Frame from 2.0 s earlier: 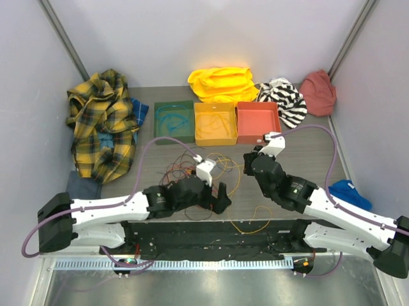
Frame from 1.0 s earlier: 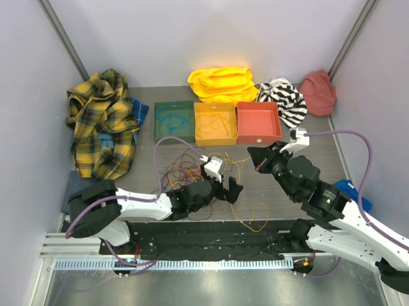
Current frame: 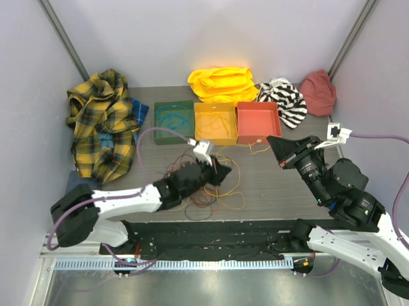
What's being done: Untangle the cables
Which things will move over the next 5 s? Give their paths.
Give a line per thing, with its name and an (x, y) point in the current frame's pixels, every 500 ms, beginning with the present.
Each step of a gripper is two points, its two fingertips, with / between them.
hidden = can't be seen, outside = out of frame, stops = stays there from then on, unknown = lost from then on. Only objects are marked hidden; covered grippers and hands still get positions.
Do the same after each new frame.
yellow cable: (235, 173) (216, 120) (216, 122) stops
yellow cable: (222, 174) (222, 174) (222, 174) (222, 174) (222, 174) (222, 174) (222, 174) (222, 174) (222, 174) (221, 174) (224, 132)
robot's left gripper: (229, 167)/(230, 167) (216, 90)/(216, 90) (213, 92)/(214, 92) (215, 106)/(215, 106) (200, 106)/(212, 105) (176, 128)/(199, 127) (196, 181)/(217, 187) (222, 189)/(238, 203) (227, 190)/(235, 197) (229, 188)/(229, 188) (216, 116)/(216, 117)
robot's right gripper: (268, 136)/(268, 136) (257, 149)/(269, 150) (263, 151)/(274, 153) (265, 154)/(277, 155) (263, 154)/(276, 155) (258, 157)/(271, 157) (248, 171)/(260, 172) (253, 169)/(264, 171) (256, 169)/(267, 172) (256, 169)/(267, 171) (260, 168)/(270, 170)

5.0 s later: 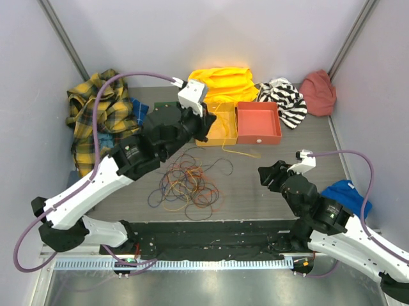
yellow cable: (225, 133) (214, 124) (214, 122) (215, 123) stops
robot's left gripper: (216, 116)/(216, 117) (218, 79)/(219, 80) (212, 77)/(213, 77) (216, 83)/(217, 83) (222, 102)/(222, 102) (203, 115)/(224, 116) (174, 141)/(197, 140) (164, 167)/(186, 164) (158, 178)/(180, 173) (157, 180)/(177, 173) (156, 182)/(176, 175)
robot's right gripper: (260, 168)/(270, 170) (262, 168)/(272, 170) (266, 166)/(277, 168) (267, 166)/(278, 168) (266, 166)/(277, 168) (266, 166)/(278, 168) (258, 172)/(270, 173) (236, 177)/(243, 176) (217, 181)/(228, 178) (207, 180)/(217, 177) (201, 177)/(211, 175)

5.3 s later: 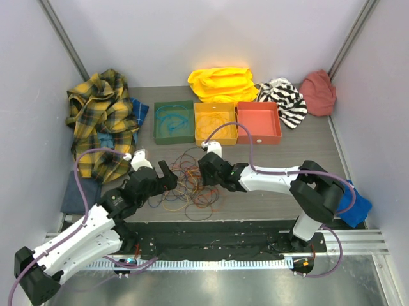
orange-red cable: (194, 179) (194, 179) (198, 178) (226, 157) (240, 155) (230, 146) (229, 141) (235, 131) (237, 122) (232, 124) (235, 120)
orange-red cable: (204, 194) (204, 194) (205, 193) (218, 186) (228, 193) (228, 193) (228, 193) (228, 192) (228, 191) (228, 192) (224, 192)
tangled multicoloured cable bundle: (189, 182) (189, 182) (189, 183) (207, 186) (222, 188) stops
robot's left gripper: (156, 183)/(176, 176) (156, 183)/(176, 176) (156, 183)/(176, 177) (159, 182)/(179, 176) (172, 164)/(190, 159) (199, 161)/(216, 168) (214, 164)/(230, 174) (211, 180)/(228, 187) (214, 174)/(230, 182) (229, 192)/(243, 204) (241, 194)/(248, 199)
robot's right gripper: (203, 178)/(213, 175) (206, 179)/(211, 178) (213, 175)/(213, 175) (240, 130)/(240, 130) (250, 124)/(250, 124) (240, 131)/(240, 131) (237, 122)/(237, 122) (254, 102)/(254, 102) (256, 106)/(256, 106) (250, 106)/(250, 106) (252, 104)/(252, 104)

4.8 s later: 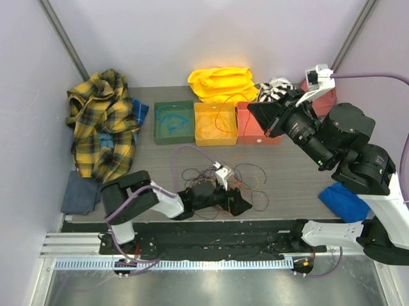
orange-red cable: (233, 124) (238, 115) (255, 99) (261, 93) (253, 101) (255, 108) (256, 118) (258, 124) (260, 126) stops
orange-red cable: (228, 192) (221, 191) (209, 191) (198, 191) (190, 192) (187, 193) (187, 193) (187, 192) (188, 191) (186, 172) (187, 153)
tangled multicoloured cable bundle: (224, 188) (221, 187) (215, 185) (210, 184) (209, 183) (207, 182) stops
robot's left gripper: (238, 194)/(251, 205) (233, 193)/(233, 193) (207, 197)/(208, 197) (205, 193)/(206, 193) (191, 190)/(191, 190) (186, 193)/(186, 193) (186, 193)/(186, 193) (185, 194)/(186, 194) (184, 181)/(185, 181) (184, 162)/(184, 162) (187, 111)/(187, 111)
robot's right gripper: (251, 105)/(251, 105) (261, 99)/(261, 99) (305, 67)/(305, 67) (275, 84)/(275, 84) (268, 81)/(268, 81) (266, 83)/(266, 83) (270, 90)/(270, 90) (254, 104)/(269, 109) (220, 147)/(235, 146) (206, 167)/(219, 165) (205, 164)/(216, 161)

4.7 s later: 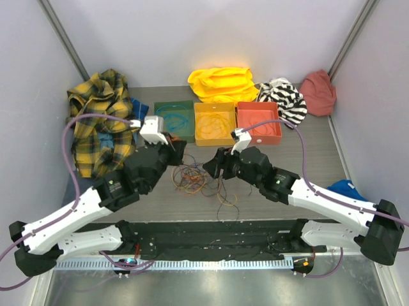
orange-red cable: (185, 164) (187, 147) (192, 147) (191, 147) (187, 148) (193, 148) (204, 147) (208, 147) (217, 145) (231, 140) (246, 134)
tangled multicoloured cable bundle: (204, 181) (204, 181) (204, 181) (204, 181) (204, 181) (204, 181) (204, 181) (205, 181) (208, 180) (213, 179) (219, 177)
robot's left gripper: (185, 140)/(185, 140) (195, 112)/(196, 112) (201, 116)/(202, 116) (201, 118)/(201, 118) (194, 123)/(194, 123) (196, 125)/(196, 126) (218, 113)/(218, 113) (222, 113)/(222, 113) (207, 125)/(208, 125) (176, 143)/(200, 143) (195, 177)/(213, 185)
robot's right gripper: (205, 165)/(216, 163) (201, 163)/(213, 158) (190, 165)/(201, 160) (195, 152)/(195, 152) (217, 138)/(217, 138) (214, 137)/(231, 130) (200, 159)/(216, 149) (204, 150)/(208, 149) (231, 132)/(231, 132) (258, 107)/(258, 107) (255, 97)/(255, 97)

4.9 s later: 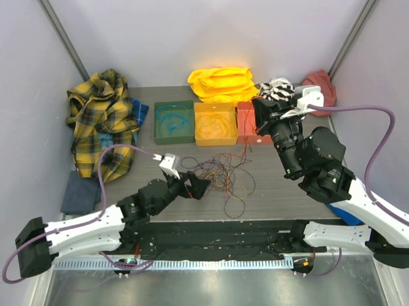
orange-red cable: (246, 134) (243, 134) (235, 130) (252, 121) (244, 119) (253, 119) (258, 121) stops
robot's left gripper: (191, 174)/(210, 180) (220, 168)/(236, 182) (233, 162)/(242, 168) (208, 169)/(208, 169) (175, 181)/(194, 181) (157, 180)/(178, 176) (153, 183)/(174, 179) (153, 182)/(175, 179) (153, 173)/(176, 170) (167, 165)/(189, 161) (170, 166)/(188, 160)
robot's right gripper: (256, 97)/(257, 97) (250, 102)/(250, 102) (248, 107)/(248, 107) (258, 91)/(258, 91) (254, 92)/(255, 92) (265, 89)/(265, 89) (264, 92)/(264, 92) (253, 105)/(268, 109) (248, 114)/(265, 119) (234, 159)/(249, 159) (232, 165)/(246, 165)

